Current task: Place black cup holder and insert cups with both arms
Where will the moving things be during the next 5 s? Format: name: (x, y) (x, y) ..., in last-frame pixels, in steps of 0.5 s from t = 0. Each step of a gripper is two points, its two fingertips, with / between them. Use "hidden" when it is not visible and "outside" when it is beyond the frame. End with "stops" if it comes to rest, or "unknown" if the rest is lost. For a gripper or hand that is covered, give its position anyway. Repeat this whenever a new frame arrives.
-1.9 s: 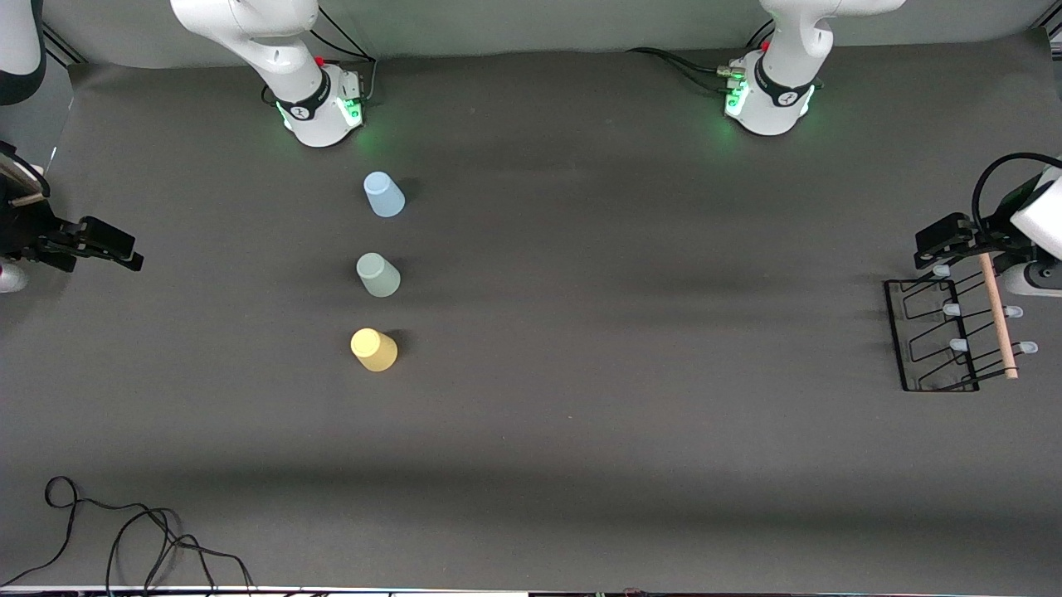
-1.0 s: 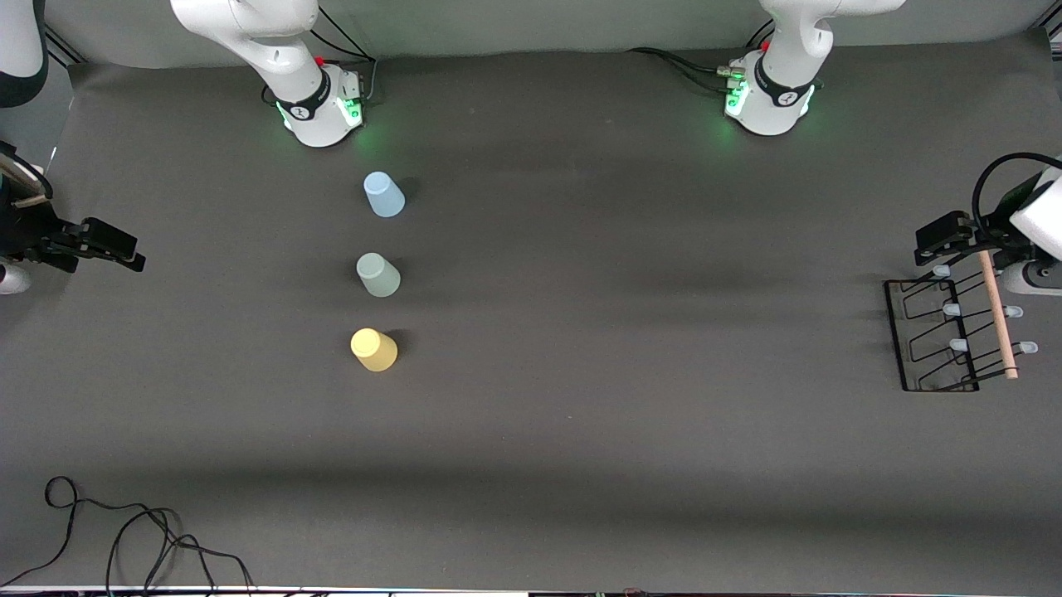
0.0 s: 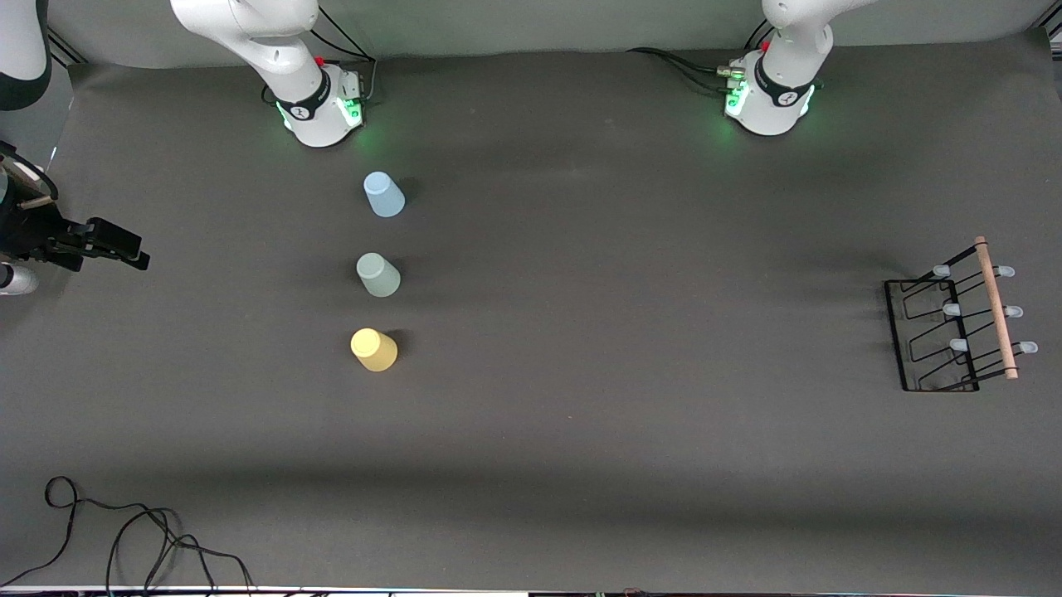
black wire cup holder with wooden handle: (959, 322) (959, 322) (959, 322) (959, 322) (959, 322) (963, 326) (972, 334) (981, 343) (899, 344) (734, 337) (597, 319)
robot's left gripper: outside (1042, 248)/outside (1006, 266)/outside (986, 288)/(1041, 292) (978, 300)/(1030, 304) (989, 305)/(1008, 307) (1018, 312)/(1028, 312) outside (948, 332)/(958, 333) (736, 313)/(746, 314) (558, 276)/(567, 276)

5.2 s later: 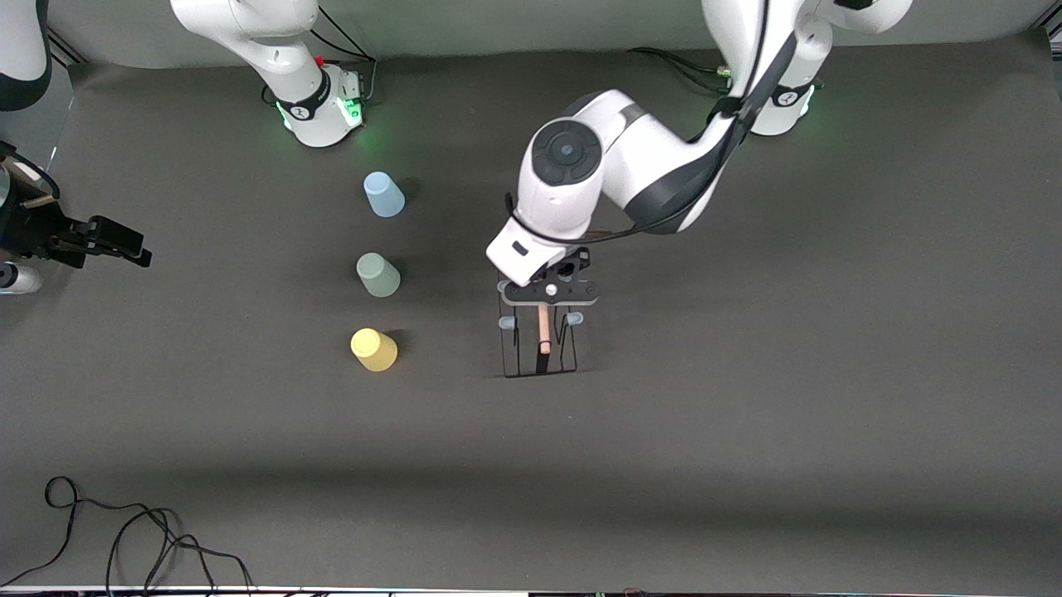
pale green cup: (378, 274) (378, 274) (378, 274) (378, 274) (378, 274) (378, 274) (378, 274) (378, 276) (376, 268) (388, 259) (468, 261)
robot's left gripper: (534, 278)/(543, 278) (521, 291)/(530, 291) (517, 293)/(525, 293) (504, 294)/(536, 294) (542, 285)/(601, 282) (720, 278)/(792, 281) (865, 272)/(940, 270) (892, 275)/(967, 271) (895, 272)/(971, 270) (912, 268)/(991, 267) (921, 268)/(998, 266)
robot's right gripper: (86, 262)/(147, 261) (95, 261)/(155, 260) (194, 255)/(250, 262) (262, 264)/(312, 272) (310, 274)/(355, 281) (338, 279)/(380, 285) (349, 278)/(389, 284) (357, 273)/(389, 278) (355, 266)/(384, 271) (360, 255)/(391, 264) (446, 253)/(476, 266)

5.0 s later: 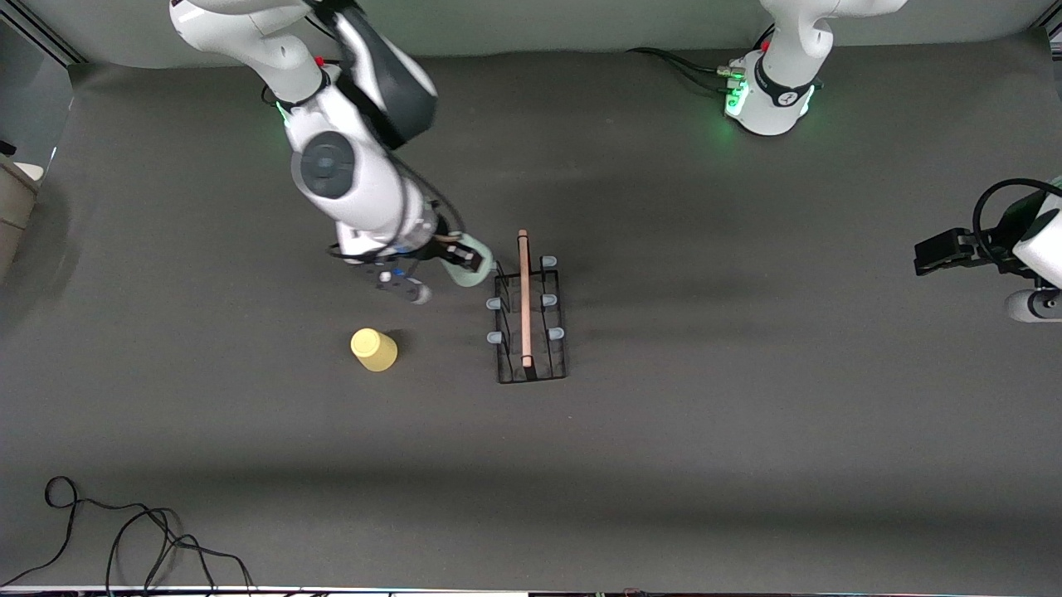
pale green cup: (468, 260) (480, 268) (488, 273) stops
yellow cup: (373, 348) (373, 348) (373, 348) (373, 348) (373, 348) (373, 348) (375, 349) (380, 341) (388, 329) (447, 329) (489, 340)
robot's right gripper: (444, 253)/(474, 266) (466, 253)/(496, 266) (458, 256)/(500, 275) (392, 294)/(438, 307) (322, 341)/(368, 348) (329, 355)/(374, 361) (348, 347)/(390, 353) (353, 339)/(383, 343) (352, 320)/(385, 326) (432, 313)/(465, 325) (477, 328)/(508, 342)

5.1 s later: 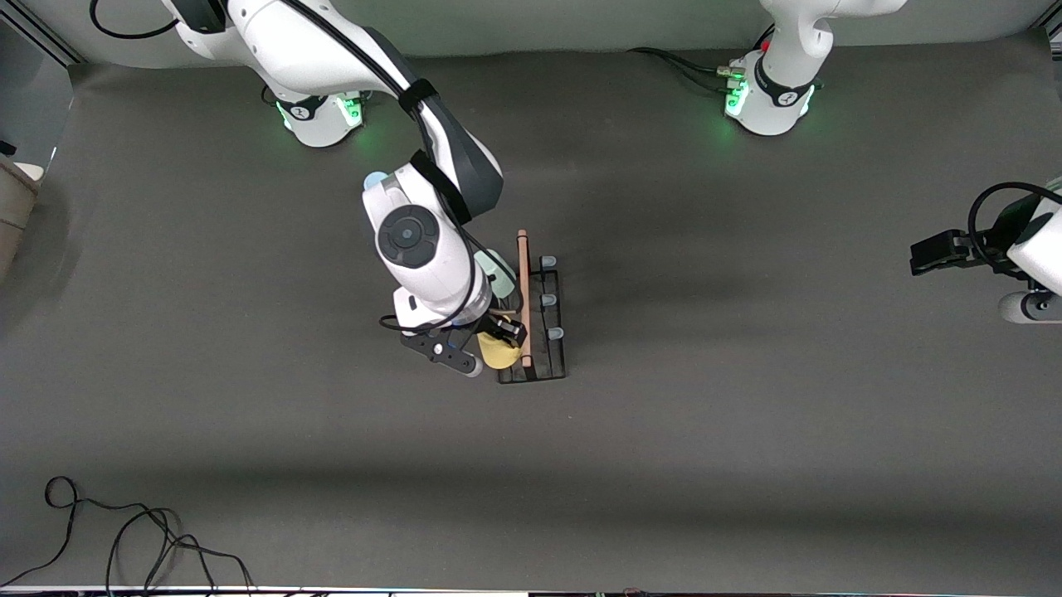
robot's right gripper: (481, 329)/(512, 343) (471, 330)/(514, 348) (428, 326)/(476, 343) (267, 289)/(326, 298) (123, 250)/(185, 252) (124, 258)/(187, 261) (120, 259)/(184, 262) (104, 256)/(167, 257) (106, 245)/(166, 245) (106, 250)/(167, 250) (107, 254)/(170, 252)

